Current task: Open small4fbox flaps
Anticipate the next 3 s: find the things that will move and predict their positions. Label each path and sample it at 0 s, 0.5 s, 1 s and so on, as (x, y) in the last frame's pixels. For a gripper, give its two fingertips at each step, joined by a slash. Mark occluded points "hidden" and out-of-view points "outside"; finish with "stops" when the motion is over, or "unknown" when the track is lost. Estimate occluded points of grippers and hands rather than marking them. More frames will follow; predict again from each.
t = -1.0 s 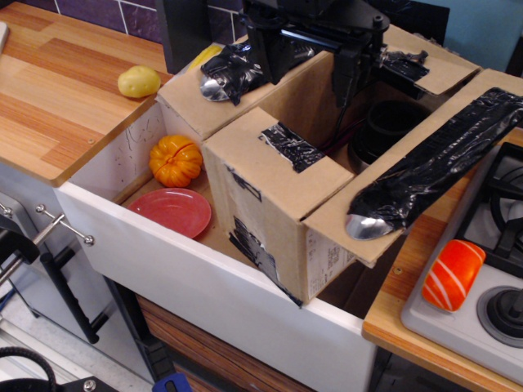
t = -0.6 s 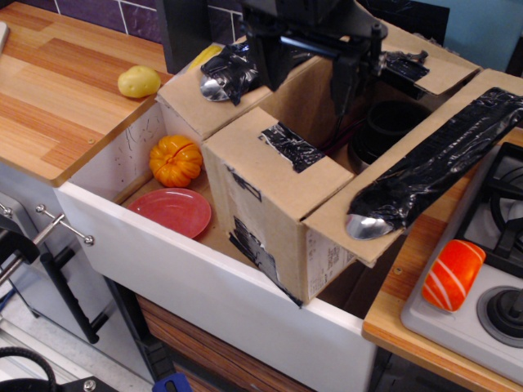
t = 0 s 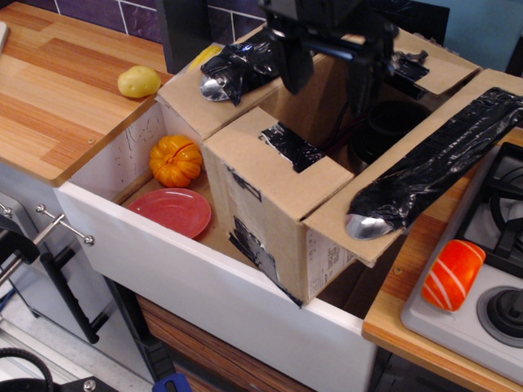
cardboard box flap with black tape: (279, 161) (277, 164) (277, 164) (270, 153) (261, 146) (227, 167) (214, 196)
black robot gripper: (294, 92)/(359, 115) (297, 147)/(361, 170) (296, 159)/(362, 183) (284, 140)/(349, 164) (263, 118)/(328, 147) (198, 161)/(265, 193) (168, 205)/(234, 241)

